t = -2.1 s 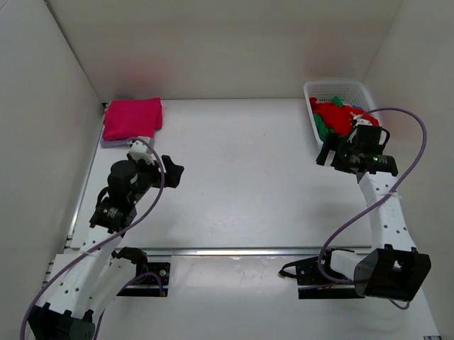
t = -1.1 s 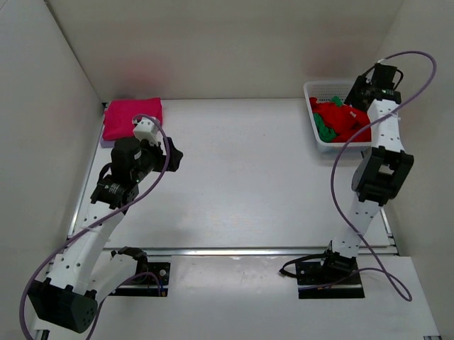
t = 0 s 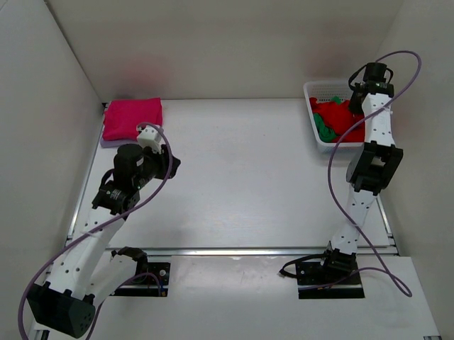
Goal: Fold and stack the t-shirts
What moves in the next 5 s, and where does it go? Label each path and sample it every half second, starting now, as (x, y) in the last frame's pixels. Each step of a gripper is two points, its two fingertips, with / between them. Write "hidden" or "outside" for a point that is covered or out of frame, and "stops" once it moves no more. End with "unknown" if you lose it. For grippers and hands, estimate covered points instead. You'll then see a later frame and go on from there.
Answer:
red t-shirt: (343, 121) (338, 140) (309, 175) (289, 168) (275, 165) (268, 167) (239, 164) (206, 158) (201, 157) (198, 157) (205, 152)
robot's left gripper: (169, 159)/(180, 161) (169, 156)/(177, 157) (167, 153)/(179, 155) (175, 156)/(192, 160) (217, 165)/(233, 174) (238, 159)/(240, 161) (226, 140)/(226, 140) (205, 116)/(205, 116) (196, 117)/(196, 117) (189, 118)/(189, 118) (186, 120)/(186, 120)
robot's right gripper: (353, 110)/(353, 110) (358, 110)/(358, 110) (293, 142)/(293, 142) (255, 139)/(255, 139) (241, 130)/(241, 130) (234, 133)/(234, 133) (247, 126)/(265, 120) (275, 153)/(291, 152) (249, 172)/(260, 169) (235, 166)/(244, 164) (235, 170)/(235, 170)

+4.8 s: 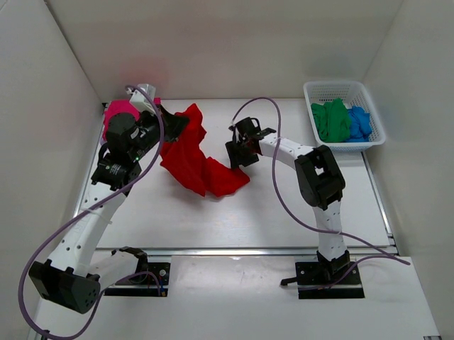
red t-shirt: (198, 157) (213, 147) (228, 136) (238, 131) (236, 132) (234, 133) (234, 158) (235, 165) (236, 171) stops
robot's left gripper: (187, 118)/(187, 118) (182, 120)/(182, 120) (146, 98)/(146, 98) (125, 93)/(125, 93) (135, 108)/(136, 108) (133, 104)/(133, 104) (141, 123)/(165, 119) (153, 149)/(173, 146) (160, 193)/(176, 190) (158, 199)/(173, 196) (167, 194)/(167, 194)
robot's right gripper: (232, 169)/(241, 166) (239, 168)/(239, 168) (337, 105)/(337, 105) (381, 101)/(381, 101) (373, 102)/(373, 102) (373, 100)/(373, 100) (321, 103)/(322, 103) (312, 101)/(336, 102) (297, 128)/(318, 128) (291, 138)/(312, 138) (282, 152)/(300, 152)

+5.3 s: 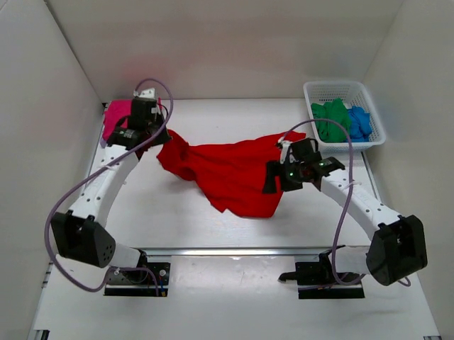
red t-shirt: (234, 170) (233, 169) (230, 167) (227, 164) (225, 164) (229, 167) (231, 169) (232, 169) (231, 169) (231, 181) (230, 190)
robot's left gripper: (166, 137)/(166, 137) (157, 129)/(157, 129) (154, 128)/(154, 128) (152, 128)/(152, 128) (153, 133)/(153, 133) (154, 135)/(154, 135) (156, 140)/(156, 140) (155, 141)/(155, 141) (151, 137)/(151, 137) stops
robot's right gripper: (263, 192)/(277, 189) (253, 218)/(267, 213) (263, 216)/(263, 216) (282, 166)/(282, 166) (282, 154)/(282, 154) (268, 193)/(268, 193) (265, 205)/(270, 203) (255, 209)/(261, 203) (249, 214)/(249, 214) (243, 232)/(246, 227) (251, 223)/(261, 217)

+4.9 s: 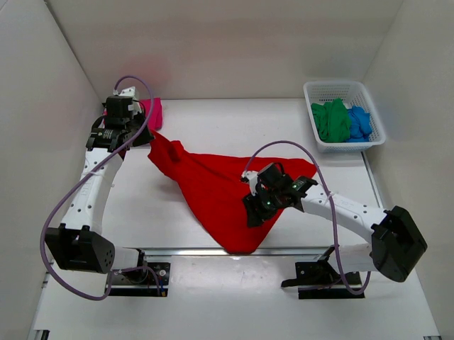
red t-shirt: (230, 190) (230, 189) (229, 184) (225, 176) (224, 175) (224, 177) (224, 178) (224, 178) (218, 162) (210, 136) (205, 121)
robot's left gripper: (150, 136)/(150, 136) (150, 135)/(150, 135) (150, 135)/(150, 135) (145, 134)/(145, 134) (138, 116)/(138, 116) (144, 127)/(144, 127) (149, 135)/(149, 135) (150, 136)/(150, 136) (147, 123)/(147, 123) (117, 39)/(117, 39) (103, 25)/(103, 25)
robot's right gripper: (249, 225)/(255, 220) (258, 222)/(264, 218) (266, 185)/(266, 185) (270, 172)/(270, 172) (280, 158)/(280, 158) (270, 169)/(288, 161) (269, 204)/(276, 199) (258, 211)/(268, 205) (276, 190)/(276, 190) (319, 72)/(319, 72) (326, 78)/(326, 78)

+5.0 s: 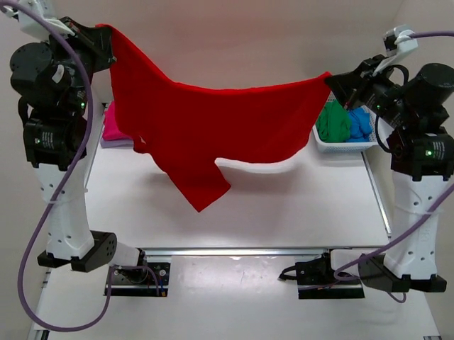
red t-shirt: (205, 121) (199, 130) (200, 145) (226, 166) (232, 121) (245, 95) (238, 118) (223, 161) (225, 173) stops
robot's left gripper: (104, 26)/(104, 26) (68, 16)/(68, 16) (76, 35)/(76, 35) (162, 103)/(162, 103) (160, 56)/(160, 56) (141, 36)/(141, 36) (20, 42)/(20, 42) (146, 43)/(146, 43) (158, 92)/(178, 85) (145, 85)/(168, 79) (161, 179)/(175, 176)
robot's right gripper: (326, 78)/(326, 78) (340, 77)/(340, 77) (333, 84)/(333, 84) (290, 118)/(290, 118) (294, 77)/(294, 77) (320, 71)/(320, 71) (349, 86)/(349, 86) (312, 93)/(312, 93) (280, 95)/(298, 93) (289, 114)/(310, 111) (280, 171)/(299, 169)

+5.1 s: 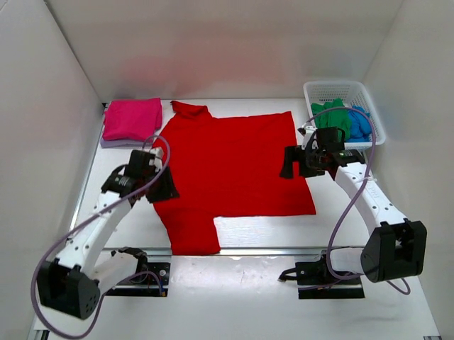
robot's left gripper: (168, 198)/(179, 195) (169, 235)/(180, 232) (169, 246)/(179, 244) (169, 252)/(182, 249) (177, 244)/(177, 244) (180, 221)/(180, 221) (178, 220)/(178, 220) (176, 220)/(176, 220) (172, 221)/(172, 221) (167, 220)/(167, 220) (165, 224)/(165, 224)
robot's right gripper: (281, 174)/(300, 172) (281, 174)/(300, 172) (281, 174)/(299, 172) (282, 173)/(301, 171) (285, 173)/(304, 172) (299, 193)/(311, 195) (304, 209)/(318, 213) (306, 213)/(316, 216) (310, 209)/(310, 209) (308, 211)/(308, 211) (311, 215)/(311, 215)

